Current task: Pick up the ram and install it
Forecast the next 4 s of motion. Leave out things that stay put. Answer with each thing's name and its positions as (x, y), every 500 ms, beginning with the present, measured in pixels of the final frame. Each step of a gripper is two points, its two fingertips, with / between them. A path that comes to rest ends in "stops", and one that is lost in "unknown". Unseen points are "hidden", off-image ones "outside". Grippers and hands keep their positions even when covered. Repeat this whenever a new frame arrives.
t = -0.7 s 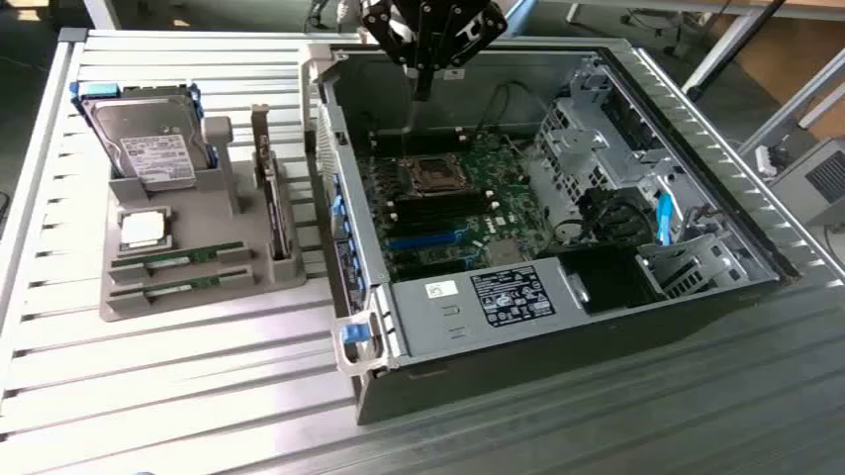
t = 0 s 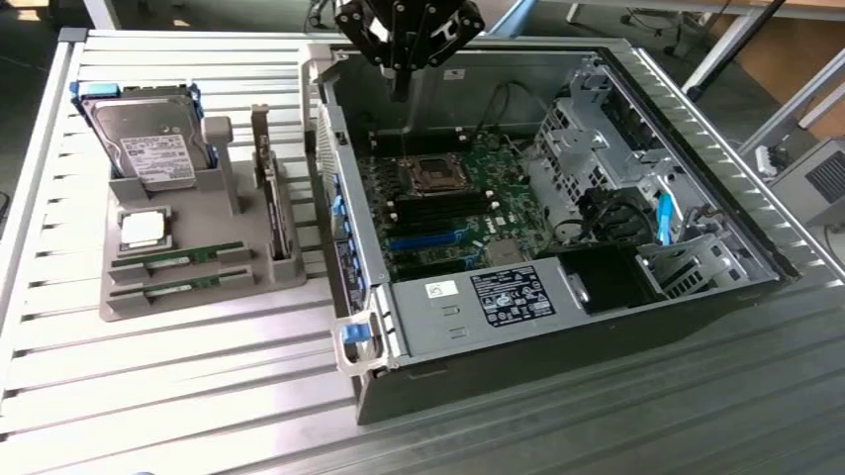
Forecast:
black robot gripper: (395, 100)/(403, 100) (386, 101)/(394, 101) (377, 102)/(385, 102) (368, 102)/(376, 102) (357, 103)/(365, 103) (332, 104)/(340, 104) (307, 105)/(315, 105) (282, 106)/(290, 106) (261, 107)/(271, 107)

